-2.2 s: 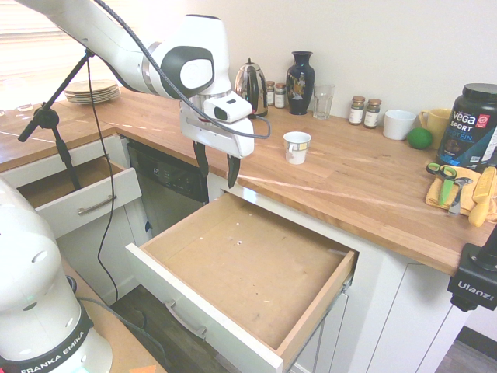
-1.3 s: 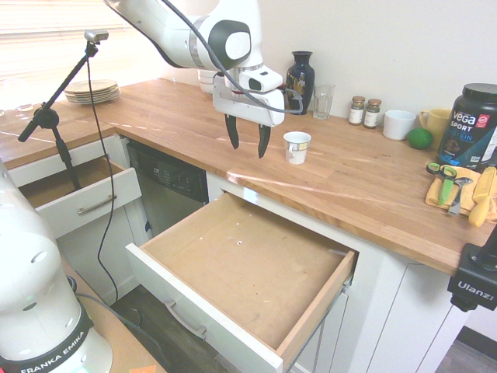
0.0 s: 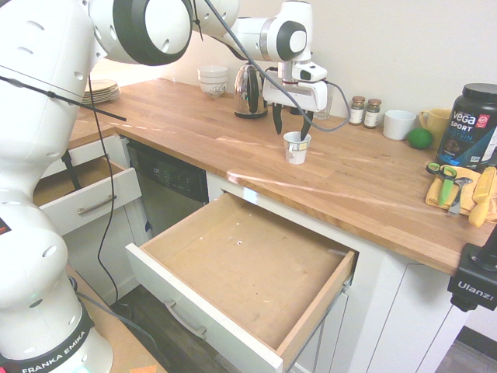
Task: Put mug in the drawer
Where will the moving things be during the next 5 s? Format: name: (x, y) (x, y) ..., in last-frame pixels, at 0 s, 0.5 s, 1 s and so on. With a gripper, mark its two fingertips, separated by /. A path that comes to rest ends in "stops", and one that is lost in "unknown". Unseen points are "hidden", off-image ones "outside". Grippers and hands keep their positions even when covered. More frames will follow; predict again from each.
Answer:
white patterned mug: (297, 148) (297, 148) (297, 148) (297, 148) (297, 148) (297, 148) (298, 148) (301, 148) (295, 145) (290, 143) (278, 147)
gripper: (303, 138)/(282, 131) (300, 142)/(280, 136) (300, 149)/(280, 143) (300, 155)/(280, 148) (301, 155)/(281, 148) (298, 153)/(286, 149) (293, 152)/(289, 151) (293, 149)/(293, 149) (289, 141)/(289, 141) (283, 143)/(283, 143) (276, 146)/(276, 146)

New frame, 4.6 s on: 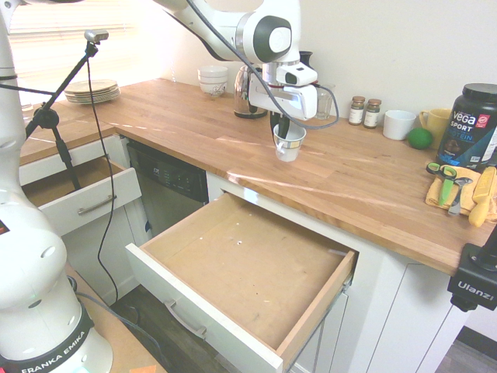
white patterned mug: (289, 142) (276, 149) (260, 158) (237, 183) (241, 221) (246, 242) (252, 263) (251, 269) (248, 272) stops
gripper: (281, 144)/(281, 144) (273, 145)/(273, 145) (254, 155)/(254, 155) (231, 179)/(231, 179) (232, 215)/(232, 215) (239, 244)/(239, 244) (244, 259)/(244, 259) (242, 263)/(242, 263) (239, 265)/(239, 265) stops

